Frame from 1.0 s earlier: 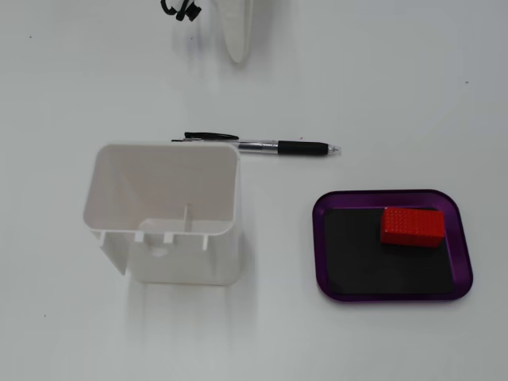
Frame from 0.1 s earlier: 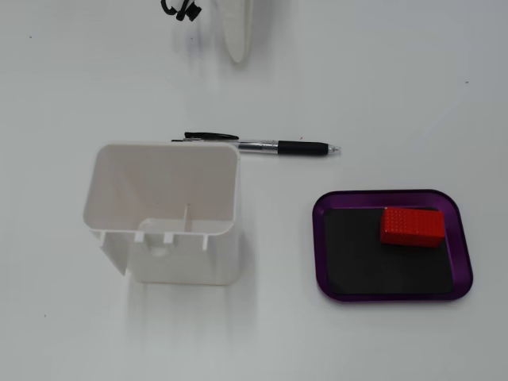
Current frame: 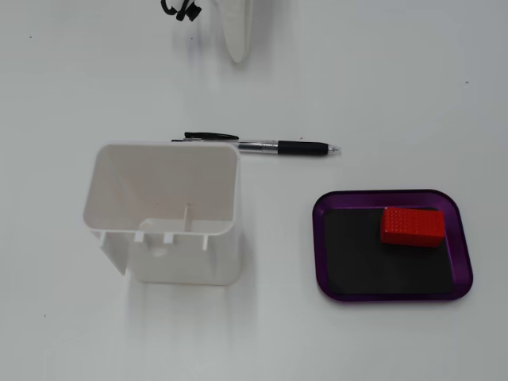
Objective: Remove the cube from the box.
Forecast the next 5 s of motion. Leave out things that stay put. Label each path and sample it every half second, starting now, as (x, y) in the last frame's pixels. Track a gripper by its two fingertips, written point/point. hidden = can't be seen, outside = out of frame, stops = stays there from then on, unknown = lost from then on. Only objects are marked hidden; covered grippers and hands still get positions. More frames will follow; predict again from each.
red block: (412, 227) (412, 227) (412, 227) (412, 227) (412, 227) (412, 227) (412, 227) (412, 227) (414, 214) (452, 186) (375, 85)
white robot gripper: (237, 61)/(240, 59) (233, 61)/(237, 58) (224, 56)/(229, 53) (259, 111)/(260, 103) (368, 182)/(364, 166) (401, 211)/(393, 184) (433, 240)/(422, 203) (408, 252)/(407, 207) (406, 233)/(407, 204) (448, 210)/(444, 178) (368, 109)/(370, 81)

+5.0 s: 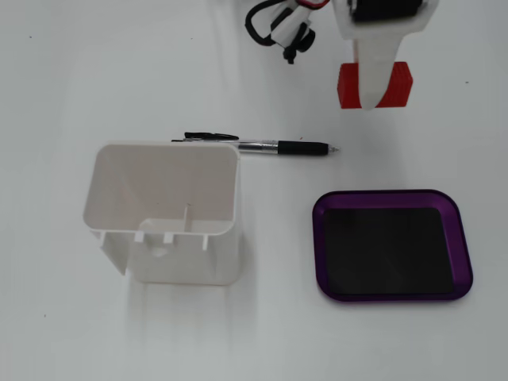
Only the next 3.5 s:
red block: (375, 85) (306, 68) (293, 81) (293, 82) (293, 88) stops
white robot gripper: (368, 109)/(370, 81) (299, 87)/(302, 63) (288, 98)/(289, 73) (288, 99)/(289, 62) (279, 51)/(279, 34) (215, 65)/(222, 61) (229, 64)/(234, 61) (237, 63)/(241, 60)

